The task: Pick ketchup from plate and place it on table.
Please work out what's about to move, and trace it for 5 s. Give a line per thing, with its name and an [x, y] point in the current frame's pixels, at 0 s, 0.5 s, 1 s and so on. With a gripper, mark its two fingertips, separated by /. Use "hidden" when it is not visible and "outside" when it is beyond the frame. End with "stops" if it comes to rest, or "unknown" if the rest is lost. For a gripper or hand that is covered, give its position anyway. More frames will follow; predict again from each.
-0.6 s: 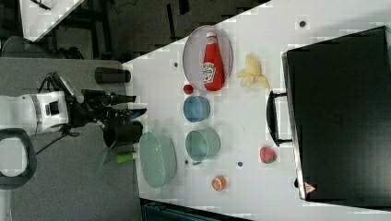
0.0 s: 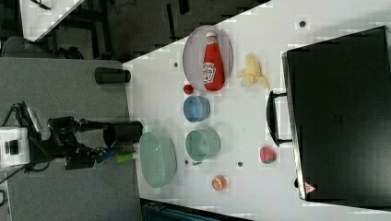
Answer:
red ketchup bottle: [213, 65] [213, 65] [213, 65] [213, 65] [213, 64] [213, 62] [213, 61] [196, 57] [178, 53] [163, 68] [185, 88]
black robot gripper: [113, 153]/[109, 126] [150, 127]/[139, 109] [181, 101]/[168, 92] [201, 78]/[192, 76] [213, 73]/[202, 72] [219, 73]/[203, 72] [224, 73]/[205, 73] [209, 71]/[188, 71] [192, 68]/[170, 69] [178, 87]/[154, 89] [198, 107]/[174, 106]

